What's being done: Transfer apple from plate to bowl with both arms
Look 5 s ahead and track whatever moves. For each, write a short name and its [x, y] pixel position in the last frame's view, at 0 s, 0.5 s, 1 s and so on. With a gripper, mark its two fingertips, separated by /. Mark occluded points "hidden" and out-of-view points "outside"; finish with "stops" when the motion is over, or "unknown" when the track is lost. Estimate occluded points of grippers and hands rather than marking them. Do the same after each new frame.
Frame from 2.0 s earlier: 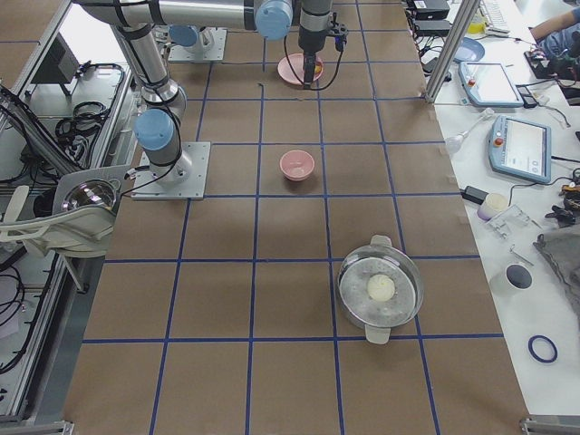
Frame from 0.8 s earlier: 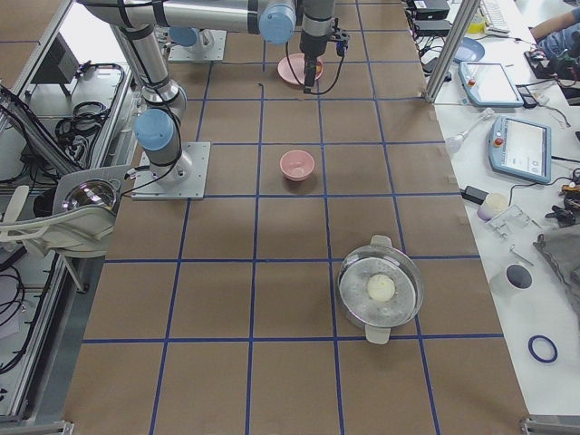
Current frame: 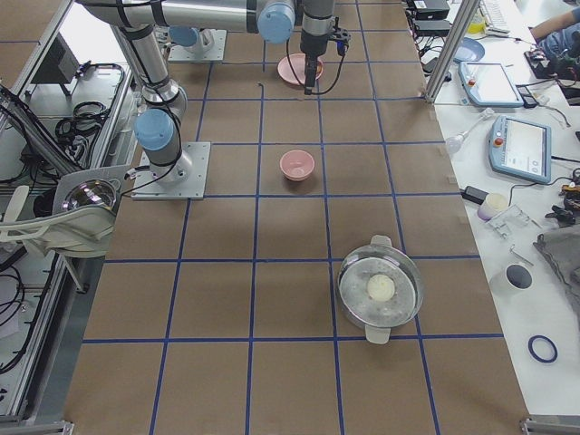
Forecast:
left gripper: [308, 94]/[309, 90] [307, 95]/[309, 90] [306, 95]/[308, 91] [308, 96]/[309, 91] [309, 97]/[310, 93] [310, 99]/[311, 94] [312, 113]/[315, 109] [315, 128]/[319, 124] [316, 145]/[321, 141] [317, 163]/[323, 158] [317, 179]/[323, 173]
right gripper: outside outside [318, 19]/[318, 13] [318, 27]/[318, 20] [319, 34]/[319, 28] [319, 42]/[319, 35] [319, 50]/[319, 43] [318, 59]/[318, 51] [318, 65]/[318, 58] [317, 68]/[316, 61] [316, 70]/[315, 62]

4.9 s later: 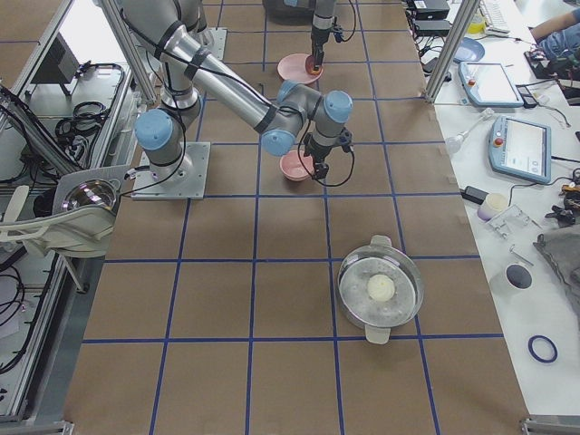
red-yellow apple: [314, 66] [313, 60] [313, 54] [313, 49] [314, 44] [314, 41] [314, 39] [314, 38] [314, 37] hidden hidden
pink bowl: [297, 165] [298, 165] [298, 164] [299, 164] [300, 152] [303, 131] [305, 116] stops
left gripper: [317, 179]/[324, 173] [315, 179]/[320, 174] [313, 179]/[316, 175] [310, 179]/[312, 176] [309, 169]/[311, 166] [311, 147]/[312, 144] [311, 130]/[313, 127] [309, 127]/[310, 124] [308, 125]/[309, 121] [315, 124]/[315, 119] [319, 115]/[321, 110]
right gripper: [316, 71]/[315, 63] [316, 65]/[315, 58] [316, 59]/[315, 52] [316, 53]/[315, 46] [318, 49]/[317, 42] [319, 47]/[318, 39] [319, 45]/[318, 37] [319, 43]/[318, 36] [319, 42]/[318, 35] [319, 42]/[318, 35] [320, 55]/[319, 48]

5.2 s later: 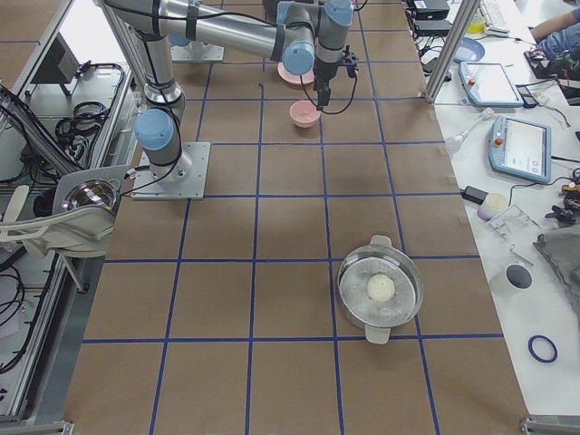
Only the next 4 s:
red-yellow apple: hidden [314, 87] [313, 92] [310, 101] [308, 110] stops
left gripper: [321, 110]/[323, 105] [321, 104]/[323, 100] [322, 104]/[322, 99] [321, 106]/[322, 101] [321, 107]/[322, 102] [319, 99]/[320, 94] [317, 91]/[318, 87] [316, 86]/[316, 81] [314, 83]/[314, 79]
right gripper: [320, 63]/[319, 55] [317, 83]/[316, 75] [315, 95]/[313, 87] [312, 102]/[310, 94] [310, 107]/[307, 99] [313, 86]/[311, 79] [315, 65]/[314, 58] [315, 53]/[314, 45] [314, 46]/[314, 39]

